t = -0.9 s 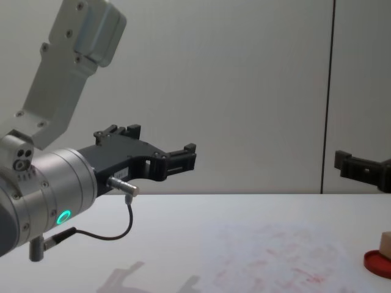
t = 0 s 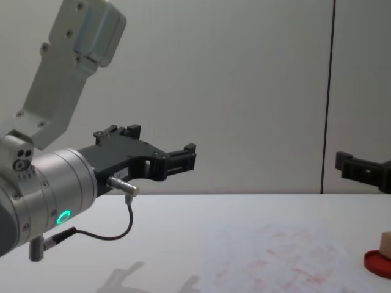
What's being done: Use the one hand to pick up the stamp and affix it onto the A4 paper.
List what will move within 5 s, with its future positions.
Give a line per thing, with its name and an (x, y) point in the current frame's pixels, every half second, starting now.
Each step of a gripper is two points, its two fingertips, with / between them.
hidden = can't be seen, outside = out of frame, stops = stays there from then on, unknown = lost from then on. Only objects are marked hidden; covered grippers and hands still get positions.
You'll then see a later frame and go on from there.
wooden stamp block: (390, 247) (390, 247) (390, 247) (390, 247) (389, 247) (388, 245) (382, 233) (356, 217) (311, 228) (292, 256) (289, 266)
round red ink pad: (387, 264) (387, 264) (387, 264) (387, 264) (386, 264) (382, 265) (378, 264) (378, 264) hidden (378, 264) (376, 266)
right gripper: (340, 160)/(390, 148) (362, 188)/(390, 175) (381, 225)/(390, 211) (382, 244)/(390, 229) (382, 256)/(390, 242) (389, 257)/(390, 248) (385, 245)/(390, 239) (357, 230)/(375, 223) (314, 242)/(331, 235) (296, 270)/(313, 262) (292, 280)/(310, 271)

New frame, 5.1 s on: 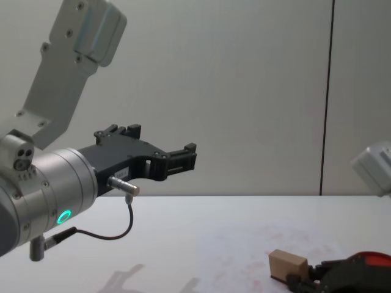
wooden stamp block: (288, 267) (312, 247) (336, 226) (360, 206) (374, 227) (375, 242) (375, 248) (371, 251) stops
right gripper: (292, 281)/(310, 272) (315, 260)/(333, 252) (338, 238)/(357, 232) (362, 217)/(381, 211) (376, 239)/(389, 232) (376, 254)/(390, 247) (376, 262)/(390, 254) (371, 267)/(390, 259) (368, 251)/(390, 243) (367, 231)/(390, 221) (365, 211)/(390, 199)

